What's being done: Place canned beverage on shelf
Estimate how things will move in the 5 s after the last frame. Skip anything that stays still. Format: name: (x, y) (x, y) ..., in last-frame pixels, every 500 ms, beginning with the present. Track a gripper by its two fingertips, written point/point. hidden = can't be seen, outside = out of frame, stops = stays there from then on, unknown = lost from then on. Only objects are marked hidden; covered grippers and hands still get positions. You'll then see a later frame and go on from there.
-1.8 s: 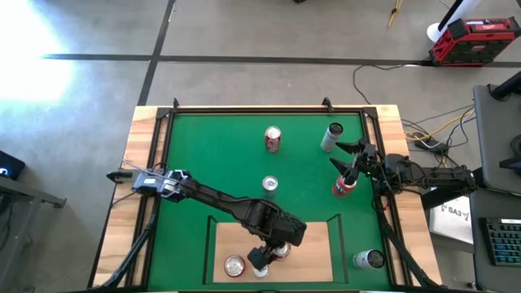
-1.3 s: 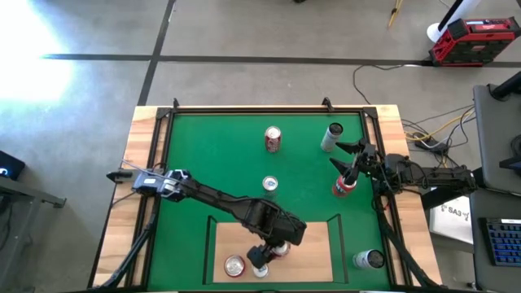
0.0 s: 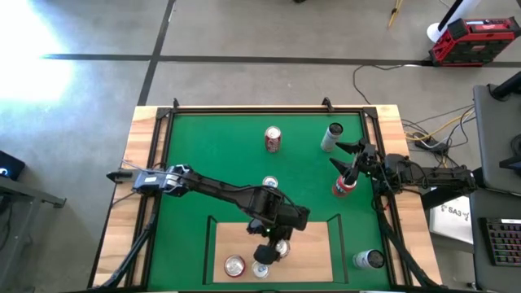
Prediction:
red soda can: (281, 248) (280, 248) (281, 249) (282, 255) (283, 258) (284, 260) (285, 263) stops
robot's left gripper: (278, 261)/(288, 242) (278, 258)/(287, 239) (278, 258)/(286, 242) (279, 266)/(288, 250) (280, 268)/(289, 253) (282, 272)/(293, 255) (283, 276)/(294, 259) stops

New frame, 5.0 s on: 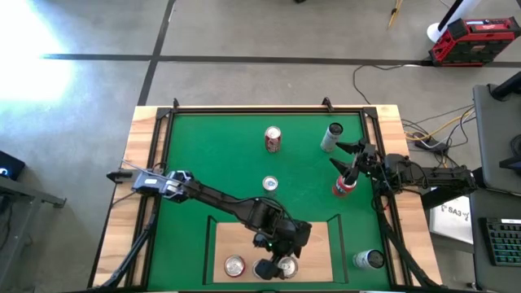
robot's left gripper: (284, 278)/(298, 258) (273, 258)/(290, 240) (246, 223)/(267, 211) (249, 183)/(270, 180) (237, 172)/(255, 174) (246, 179)/(262, 184) (243, 172)/(258, 178) (261, 145)/(273, 150) (265, 145)/(275, 148) (265, 171)/(272, 173) (266, 171)/(272, 172)

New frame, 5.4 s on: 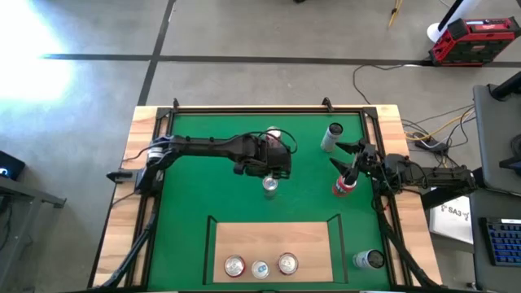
slim silver can with blue tab: (269, 187) (269, 187) (269, 187) (267, 189) (262, 202) (259, 221) hidden hidden hidden hidden hidden
robot's left gripper: (263, 173)/(275, 174) (260, 184)/(281, 184) (262, 186)/(279, 186) (264, 188)/(276, 187) (255, 196)/(268, 196) (252, 218)/(266, 217) (250, 233)/(265, 232) (250, 240)/(265, 239) stops

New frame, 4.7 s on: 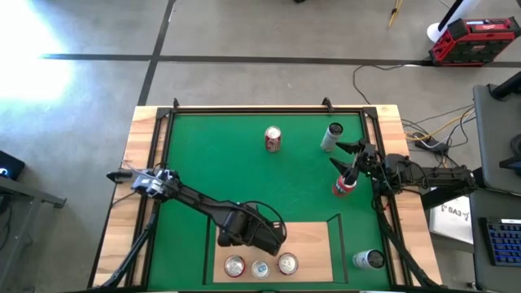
robot's left gripper: (249, 238)/(266, 237) (244, 236)/(265, 234) (245, 210)/(269, 212) (238, 163)/(260, 169) (220, 162)/(236, 165) (239, 154)/(244, 168) (230, 147)/(234, 159) (226, 146)/(233, 158) (213, 143)/(221, 154) (204, 146)/(212, 158) (202, 141)/(209, 154)

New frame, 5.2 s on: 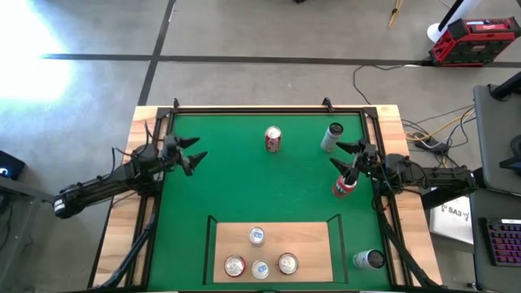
robot's right gripper: (330, 159)/(336, 144) (330, 159)/(336, 144) (332, 159)/(337, 142) (334, 152)/(345, 145) (341, 161)/(359, 163) (339, 172)/(359, 184) (334, 176)/(353, 188) (333, 177)/(351, 191) stops

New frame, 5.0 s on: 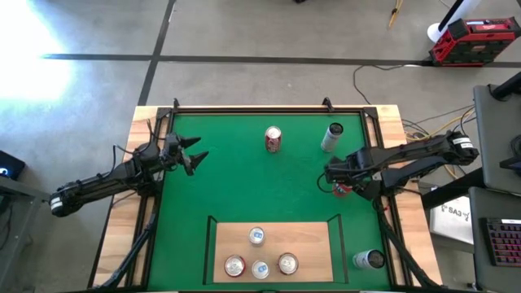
red cola can: (344, 186) (335, 184) (303, 183) (280, 187) (264, 188) (255, 189) (251, 189) (250, 190) (248, 190) hidden (247, 190)
robot's right gripper: (334, 179)/(349, 190) (326, 179)/(340, 187) (292, 180)/(308, 182) (270, 187)/(284, 181) (254, 190)/(267, 180) (244, 192)/(256, 181) (244, 196)/(254, 183) (242, 196)/(251, 183) (240, 196)/(251, 183) (242, 198)/(254, 182) (264, 186)/(279, 172)

